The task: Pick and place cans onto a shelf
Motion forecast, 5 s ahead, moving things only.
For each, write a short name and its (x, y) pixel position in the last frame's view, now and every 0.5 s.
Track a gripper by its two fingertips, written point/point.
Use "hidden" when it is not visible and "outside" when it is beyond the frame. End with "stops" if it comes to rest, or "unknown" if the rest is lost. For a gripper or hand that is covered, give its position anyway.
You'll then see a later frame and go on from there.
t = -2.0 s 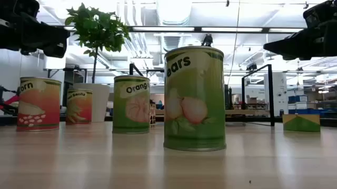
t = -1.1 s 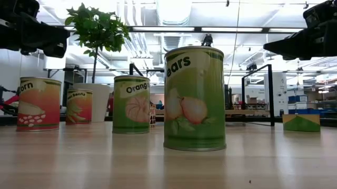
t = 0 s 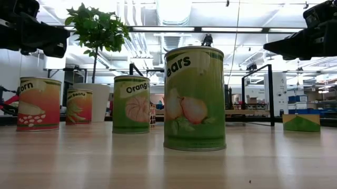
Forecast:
robot's left gripper: (68, 35)/(68, 34) (68, 34)/(68, 34) outside outside outside outside outside outside outside stops
robot's right gripper: (266, 55)/(265, 55) (266, 55)/(265, 55) (266, 51)/(266, 51) (264, 46)/(264, 47) (251, 29)/(251, 29) (221, 22)/(221, 22) (218, 62)/(218, 62) (203, 68)/(203, 69) (212, 93)/(206, 93) (209, 105)/(203, 104) (200, 83)/(197, 84)

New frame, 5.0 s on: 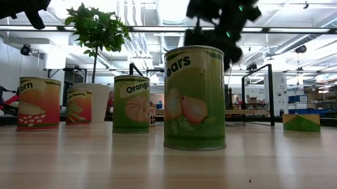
small pink and blue can: hidden (167, 82) (160, 100) (160, 101) (159, 101) (157, 101) (155, 101) stops
robot's right gripper: (200, 83)/(197, 84) (169, 77)/(173, 78) (161, 92)/(166, 91) (161, 89)/(166, 88) (180, 83)/(182, 83) (174, 95)/(174, 95) (169, 93)/(169, 93) (166, 90)/(166, 90) (171, 44)/(171, 44) (197, 39)/(197, 39) (180, 48)/(179, 54)

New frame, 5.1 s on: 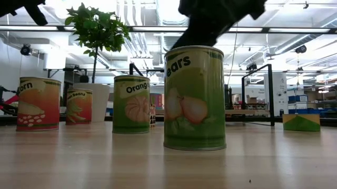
green oranges can: (131, 104) (131, 104) (131, 104) (130, 104) (133, 80) hidden hidden hidden hidden hidden hidden
robot's right gripper: (173, 49)/(171, 56) (153, 72)/(151, 77) (145, 72)/(144, 78) (138, 81)/(138, 85) (138, 58)/(141, 70) (184, 49)/(195, 53) (198, 78)/(207, 79) (201, 85)/(209, 86) (200, 87)/(210, 88) (202, 62)/(212, 66) (210, 17)/(209, 31)

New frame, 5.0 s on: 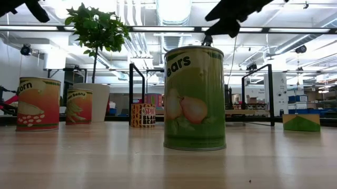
green pears can: (194, 98) (194, 98) (194, 98) (194, 98) (194, 98) (194, 98) (194, 98) (192, 99) (196, 99) (201, 99) (201, 99)
robot's left gripper: outside outside outside (116, 22)/(116, 22) (145, 78)/(145, 78) (159, 74)/(159, 74) (164, 67)/(164, 67) (168, 74)/(168, 74) (169, 75)/(169, 75) (165, 80)/(165, 80) (165, 80)/(165, 80)
robot's right gripper: (210, 17)/(209, 31) outside/(227, 18) (272, 13)/(254, 30) (286, 52)/(278, 56) (271, 68)/(271, 68) (235, 64)/(235, 64) (237, 65)/(237, 65) (233, 56)/(233, 56) (231, 70)/(231, 70) (240, 65)/(240, 65) (255, 65)/(242, 72)

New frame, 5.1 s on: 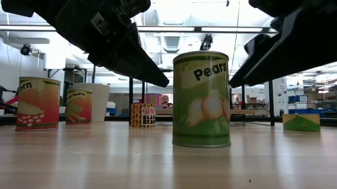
green pears can: (201, 99) (201, 99) (207, 81) (214, 56) (214, 63) (212, 81) (210, 91) stops
robot's left gripper: (165, 80)/(165, 80) (166, 78)/(166, 78) (163, 69)/(163, 69) outside outside outside stops
robot's right gripper: (250, 67)/(234, 75) (220, 72)/(208, 82) (221, 62)/(210, 71) (223, 35)/(217, 42) (220, 61)/(221, 62) (213, 74)/(217, 75) (210, 84)/(214, 84) (211, 85)/(216, 84) (214, 77)/(217, 76) (218, 46)/(219, 49) (223, 67)/(223, 67)

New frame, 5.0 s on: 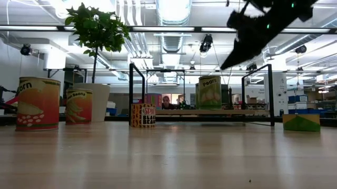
robot's left gripper: outside outside outside outside outside outside outside outside outside (95, 67)/(95, 67) (81, 78)/(81, 78)
robot's right gripper: (223, 67)/(223, 67) (214, 81)/(214, 81) (214, 84)/(214, 84) (215, 86)/(215, 86) (215, 88)/(215, 88) (215, 87)/(215, 87) (213, 85)/(213, 85) (215, 55)/(215, 55) (219, 28)/(219, 28) (228, 3)/(228, 3) (231, 8)/(231, 8)

